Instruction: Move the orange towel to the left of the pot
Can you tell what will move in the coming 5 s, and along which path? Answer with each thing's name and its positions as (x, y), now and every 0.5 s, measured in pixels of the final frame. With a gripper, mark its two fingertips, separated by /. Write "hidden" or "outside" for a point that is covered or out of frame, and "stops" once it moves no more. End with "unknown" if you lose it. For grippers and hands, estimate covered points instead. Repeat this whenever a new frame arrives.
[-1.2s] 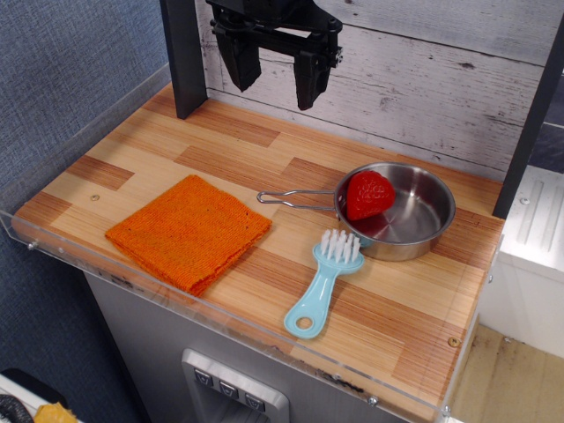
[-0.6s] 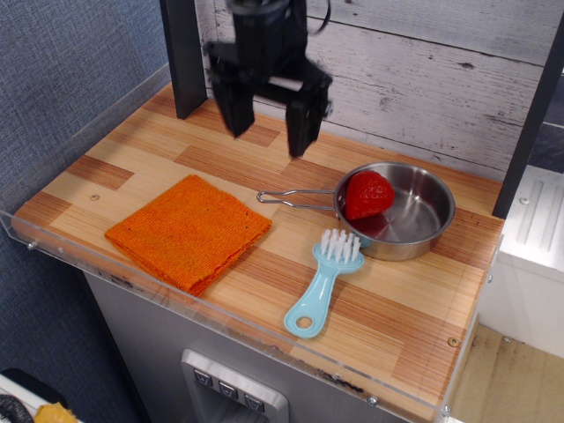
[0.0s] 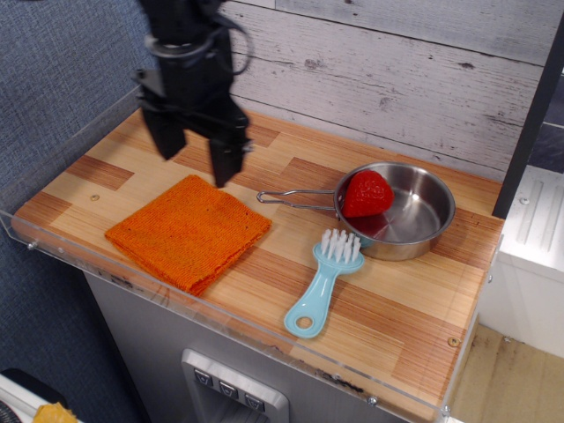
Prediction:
orange towel: (189, 233) (189, 233) (189, 233) (190, 233) (194, 225) (200, 206) (231, 186) (268, 164) (302, 148) (312, 150) (310, 156)
black gripper: (168, 159)/(221, 186) (143, 182)/(191, 208) (145, 206)/(189, 236) (150, 229)/(191, 263) (157, 222)/(198, 254) (164, 205)/(206, 233) (199, 183)/(241, 208) (241, 160)/(283, 182) (267, 121)/(313, 138) (247, 82)/(298, 93) (233, 61)/(287, 73)

